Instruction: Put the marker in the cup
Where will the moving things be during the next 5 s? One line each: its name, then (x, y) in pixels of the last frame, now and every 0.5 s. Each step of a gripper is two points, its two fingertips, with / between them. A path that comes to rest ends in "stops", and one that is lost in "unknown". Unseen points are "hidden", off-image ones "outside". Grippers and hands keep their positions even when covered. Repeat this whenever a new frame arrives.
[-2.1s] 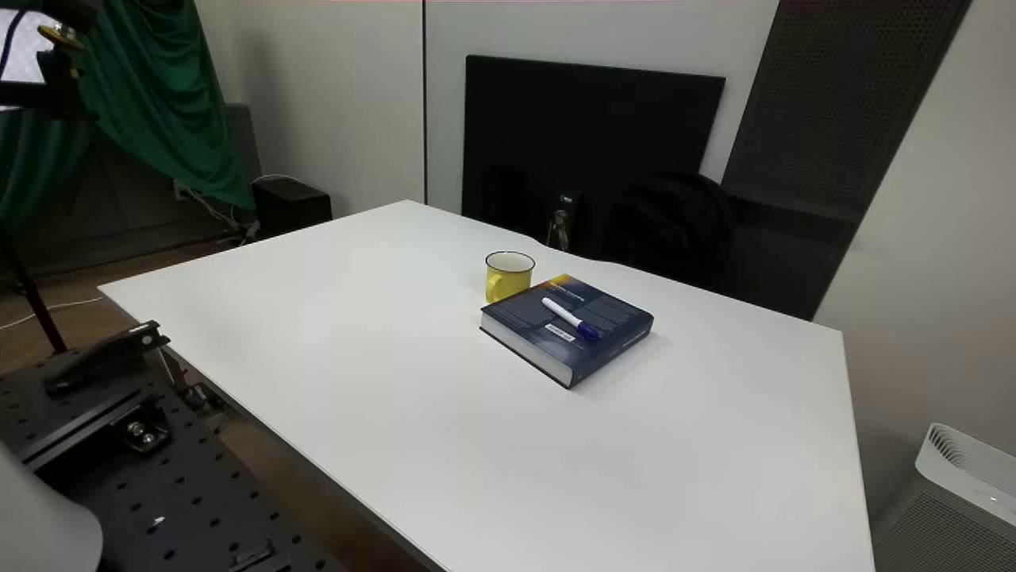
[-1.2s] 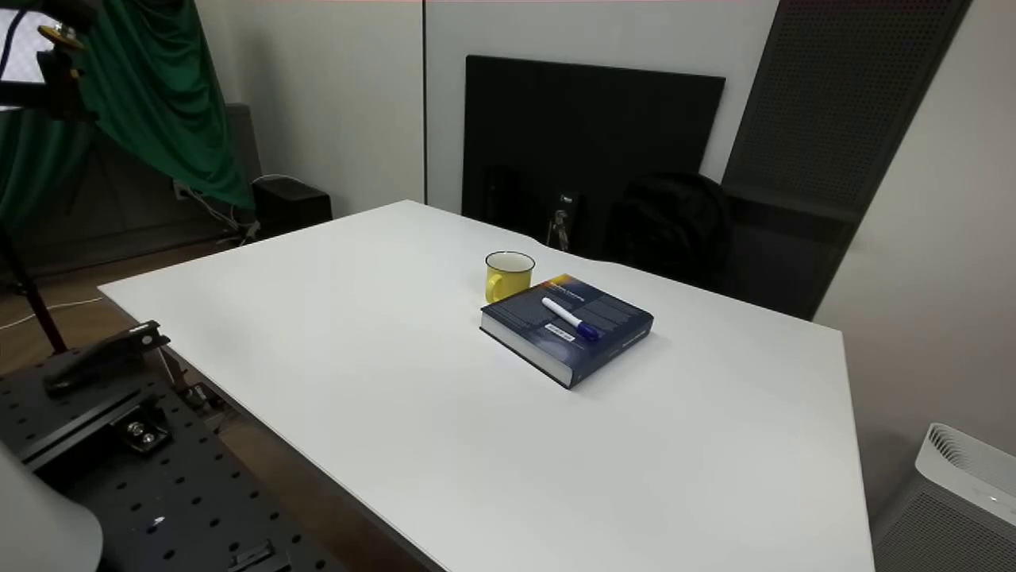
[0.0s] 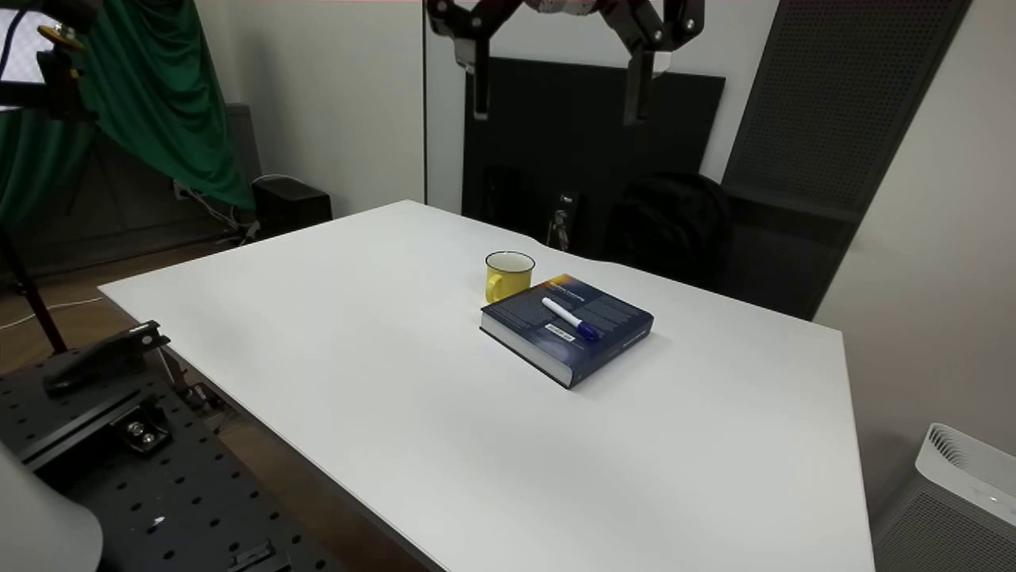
gripper: (630, 122)/(489, 117) (657, 149)/(538, 149) (735, 206)/(657, 210) (737, 229)/(692, 237) (687, 229)/(660, 243) (639, 232)/(607, 246) (622, 253)/(584, 263) (622, 255)/(584, 265) (602, 277)/(567, 288) (580, 286)/(548, 300) (565, 302)/(540, 314)

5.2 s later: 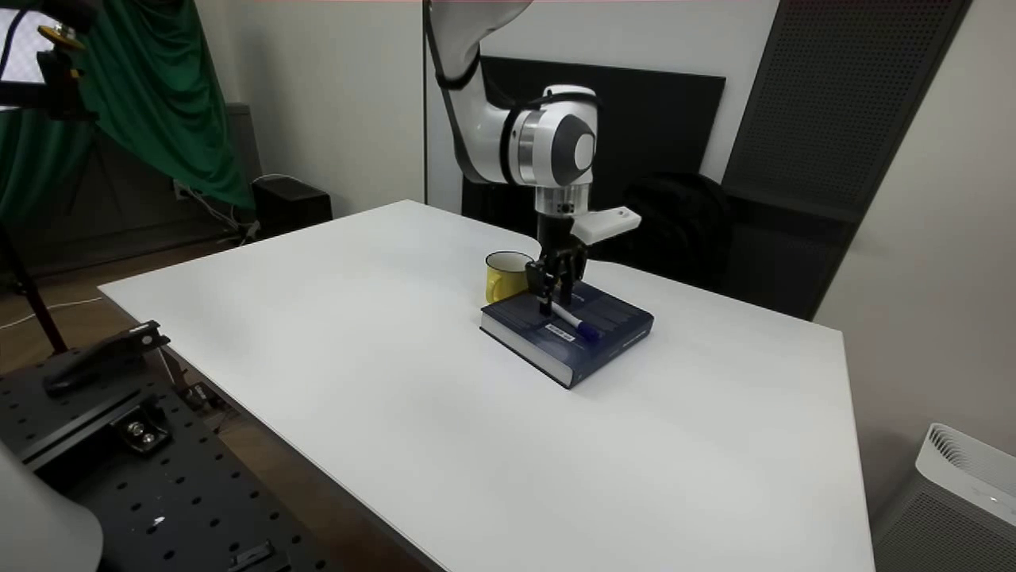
white marker with blue cap: (573, 319) (580, 305) (573, 266) (539, 226) (513, 220) (495, 229) (497, 241) (503, 260) (506, 268) stops
gripper: (565, 305)/(546, 314) (573, 309)/(566, 311) (567, 263)/(561, 266) (531, 220)/(526, 222) (505, 210)/(501, 211) (485, 218)/(481, 219) (491, 232)/(488, 234) (497, 248)/(494, 250) (504, 257)/(497, 262) (506, 209)/(500, 220) (481, 183)/(489, 191)

